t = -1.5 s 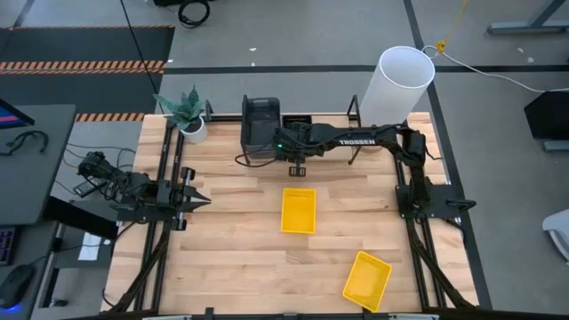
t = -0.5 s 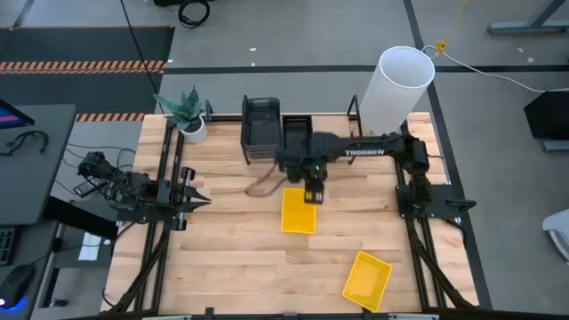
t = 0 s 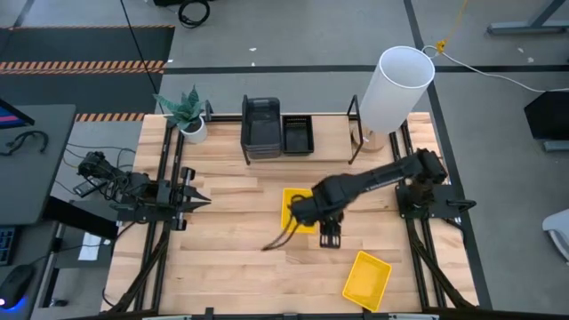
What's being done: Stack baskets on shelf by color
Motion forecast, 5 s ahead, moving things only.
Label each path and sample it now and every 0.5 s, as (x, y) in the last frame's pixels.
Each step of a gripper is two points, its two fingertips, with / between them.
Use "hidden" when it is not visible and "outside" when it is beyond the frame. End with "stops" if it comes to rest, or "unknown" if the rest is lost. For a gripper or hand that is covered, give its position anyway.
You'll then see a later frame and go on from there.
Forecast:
yellow plastic basket: (367, 281) (367, 281) (367, 281) (367, 281) (367, 281) (361, 281) (344, 254) (324, 212) (308, 203) (302, 207) (301, 214)
robot's right gripper: (330, 232)/(331, 224) (362, 260)/(365, 252) (371, 263)/(376, 254) (370, 263)/(375, 254) (368, 263)/(372, 256) (368, 259)/(368, 258) (348, 233)/(348, 233) (328, 187)/(328, 187) (308, 181)/(308, 181) (299, 187)/(299, 187) (297, 199)/(298, 196)

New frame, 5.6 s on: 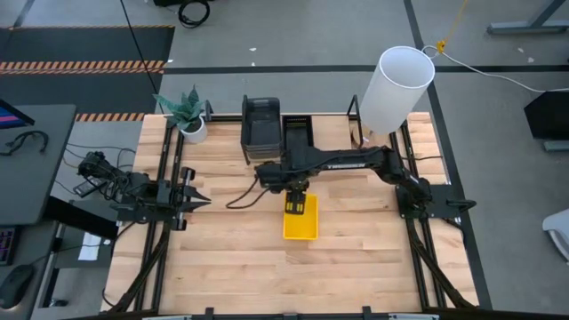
yellow plastic basket: (300, 216) (300, 216) (301, 222) (301, 223) (300, 223) (307, 213) (317, 196) (329, 159) (334, 140) stops
yellow plastic basket: (300, 217) (300, 217) (301, 223) (301, 224) (300, 224) (307, 214) (317, 197) (329, 160) (334, 141) stops
robot's right gripper: (297, 199)/(298, 188) (291, 228)/(292, 215) (296, 243)/(297, 226) (297, 226)/(298, 210) (297, 211)/(297, 196) (307, 206)/(307, 202) (320, 178)/(320, 178) (334, 136)/(334, 136) (335, 117)/(335, 116) stops

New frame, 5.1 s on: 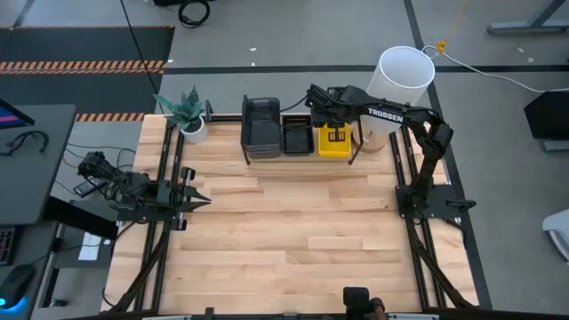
robot's right gripper: (333, 120)/(333, 114) (326, 132)/(326, 127) (316, 126)/(317, 121) (327, 120)/(328, 117) (336, 155)/(337, 153) (346, 175)/(346, 173) (354, 186)/(353, 184) (355, 184)/(355, 182) (355, 178)/(355, 175) stops

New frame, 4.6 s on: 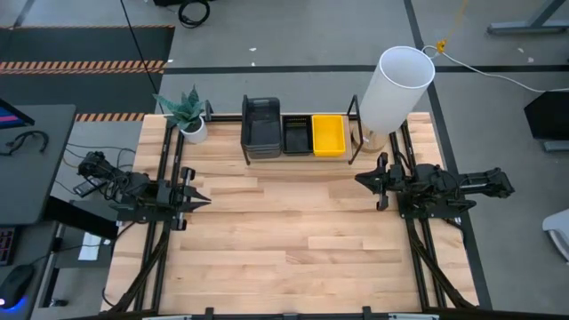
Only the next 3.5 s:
robot's left gripper: (208, 200)/(207, 203) (208, 201)/(207, 203) (214, 194)/(214, 196) (216, 185)/(215, 187) stops

